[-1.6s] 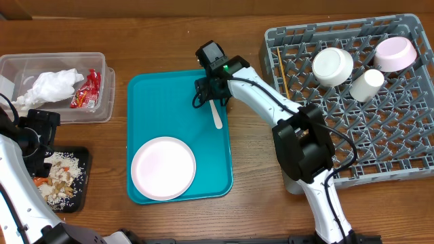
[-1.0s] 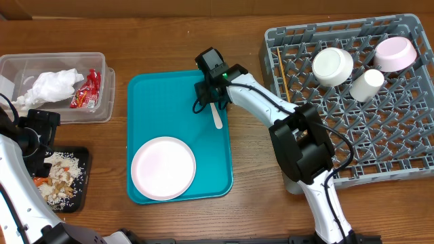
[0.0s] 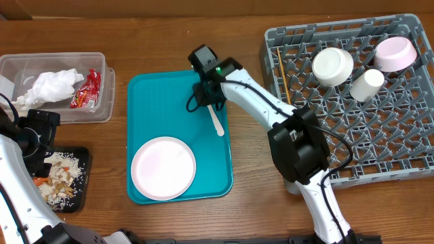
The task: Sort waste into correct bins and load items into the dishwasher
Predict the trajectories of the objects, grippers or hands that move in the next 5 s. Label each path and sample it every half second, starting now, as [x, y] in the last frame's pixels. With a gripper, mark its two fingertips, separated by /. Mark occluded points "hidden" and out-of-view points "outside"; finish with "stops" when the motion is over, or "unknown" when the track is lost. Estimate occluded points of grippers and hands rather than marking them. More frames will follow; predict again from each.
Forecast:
white plastic utensil: [212, 115] [212, 115] [211, 115] [217, 107] [223, 99] [229, 91] [246, 85] [264, 79] [281, 73] stops
robot's right gripper: [203, 99]/[209, 98] [204, 89]/[215, 86] [195, 107]/[208, 102] [205, 103]/[213, 100] [208, 107]/[216, 104] [224, 76]/[232, 75] [307, 35]/[315, 36] [290, 48]/[299, 48] [272, 55]/[286, 54] [197, 117]/[210, 111] [189, 155]/[200, 150]

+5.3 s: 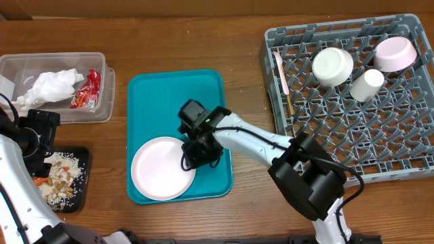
pale pink plate: [163, 168] [190, 126] [228, 84] [312, 43] [320, 43] [310, 47] [311, 53] [309, 56] [310, 58] [309, 58] [308, 55]
robot's right gripper: [187, 168]/[195, 165] [196, 163]/[196, 163] [287, 66]/[287, 66] [364, 45]/[364, 45] [349, 65]/[349, 65] [341, 61]/[341, 61] [344, 64]/[345, 64] [300, 74]/[330, 72] [338, 57]/[339, 58] [332, 57]/[332, 57] [324, 56]/[327, 58]

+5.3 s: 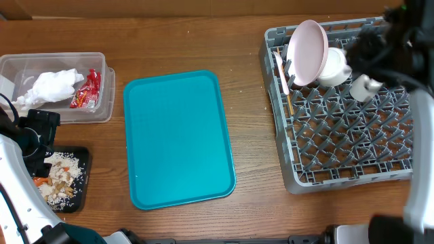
robot's left gripper: [51, 164]/[58, 125] [51, 164]/[58, 125] [51, 164]/[58, 125] [51, 164]/[58, 125] [51, 164]/[58, 125] [51, 164]/[58, 125] [51, 164]/[58, 125] [51, 164]/[58, 125] [51, 164]/[58, 125] [51, 164]/[58, 125] [51, 175]/[64, 137]
robot's right gripper: [346, 63]/[360, 69] [336, 142]/[369, 159] [321, 150]/[344, 175] [329, 139]/[354, 162] [318, 135]/[343, 143] [318, 134]/[351, 135] [314, 137]/[348, 139] stops

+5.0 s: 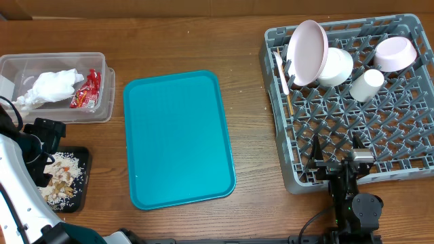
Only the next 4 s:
robot's left gripper: [51, 175]/[63, 137] [72, 145]/[96, 114] [108, 150]/[136, 134] [111, 146]/[142, 139] [118, 144]/[152, 143] [122, 143]/[157, 144] stops

